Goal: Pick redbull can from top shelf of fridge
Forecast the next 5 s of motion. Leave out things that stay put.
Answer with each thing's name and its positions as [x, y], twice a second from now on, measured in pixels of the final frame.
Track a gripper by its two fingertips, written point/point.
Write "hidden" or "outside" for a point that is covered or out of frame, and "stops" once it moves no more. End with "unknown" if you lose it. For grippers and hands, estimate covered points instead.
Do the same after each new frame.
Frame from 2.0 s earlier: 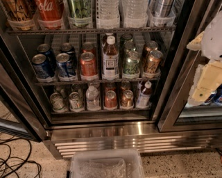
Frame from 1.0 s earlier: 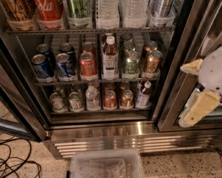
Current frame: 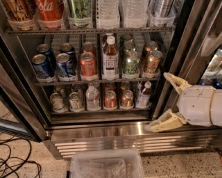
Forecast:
robot gripper: [146, 128]/[164, 74] [140, 107]/[176, 63] [134, 81]/[183, 53] [120, 75]/[171, 45] [119, 72]/[172, 44] [136, 69]/[192, 50] [134, 64]/[190, 43] [117, 38]/[166, 33] [110, 22]/[156, 27] [129, 25]/[182, 23] [139, 21]/[191, 16]

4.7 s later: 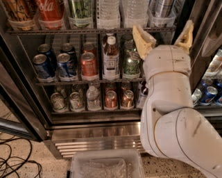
robot gripper: [136, 25]/[190, 21] [140, 18]/[191, 13] [144, 11]/[191, 6] [147, 6]/[189, 1] [145, 8]/[181, 3] [146, 2]/[181, 1] [148, 1]/[181, 0] [148, 1]/[179, 0] [146, 0]/[174, 0] [148, 0]/[176, 0] [149, 3]/[177, 2]

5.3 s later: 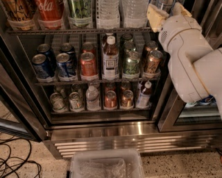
silver and blue Red Bull can: [164, 7] [165, 6] [166, 5] [166, 5] [166, 4] [166, 4] [166, 3] [167, 2] [167, 2] [168, 1] [169, 1]
robot gripper: [149, 5]/[177, 3] [152, 2]/[180, 1] [153, 0]/[180, 0] [153, 0]/[180, 0] [154, 0]/[179, 0] [154, 0]/[177, 0] [155, 0]/[174, 0] stops

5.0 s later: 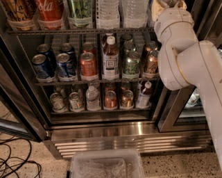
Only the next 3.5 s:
silver and blue Red Bull can: [169, 1] [172, 0] [182, 0] [195, 0] [196, 15] [180, 38] [146, 59] [143, 67]
robot gripper: [157, 0]/[178, 0] [158, 0]/[181, 0] [164, 0]/[190, 0] [172, 0]/[202, 0] [162, 10]/[196, 13] [140, 31]/[176, 34] [116, 61]/[147, 59] [118, 69]/[146, 66]

